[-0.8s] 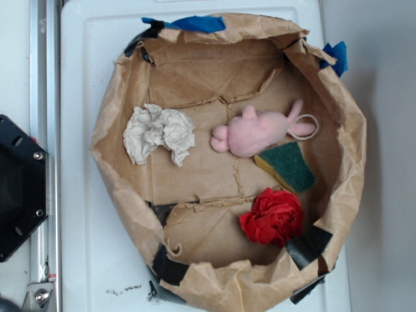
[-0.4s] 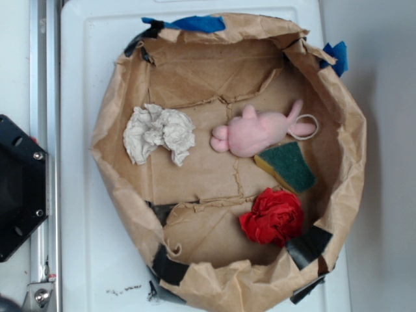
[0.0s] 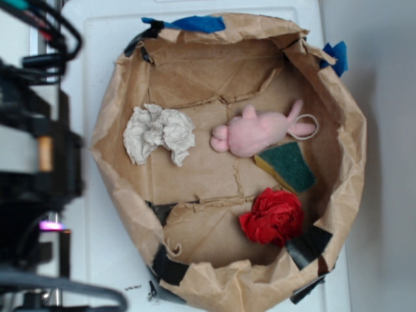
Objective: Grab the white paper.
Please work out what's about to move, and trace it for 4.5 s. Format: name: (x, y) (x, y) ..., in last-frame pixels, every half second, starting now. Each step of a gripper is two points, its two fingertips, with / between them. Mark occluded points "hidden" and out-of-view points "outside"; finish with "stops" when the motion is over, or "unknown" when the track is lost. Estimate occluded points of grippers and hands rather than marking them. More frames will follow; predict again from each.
crumpled white paper: (159, 133) (159, 133) (159, 133) (159, 133) (159, 133) (159, 133) (158, 133) (156, 135) (156, 133) (150, 125)
robot's right gripper: (61, 152)/(55, 256) (154, 122)/(150, 212) (155, 98)/(153, 175) (156, 97)/(154, 172) (165, 97)/(164, 169) (168, 100)/(168, 165) (163, 105)/(158, 163) (163, 109)/(160, 151) (163, 113)/(161, 149) (162, 105)/(163, 146)

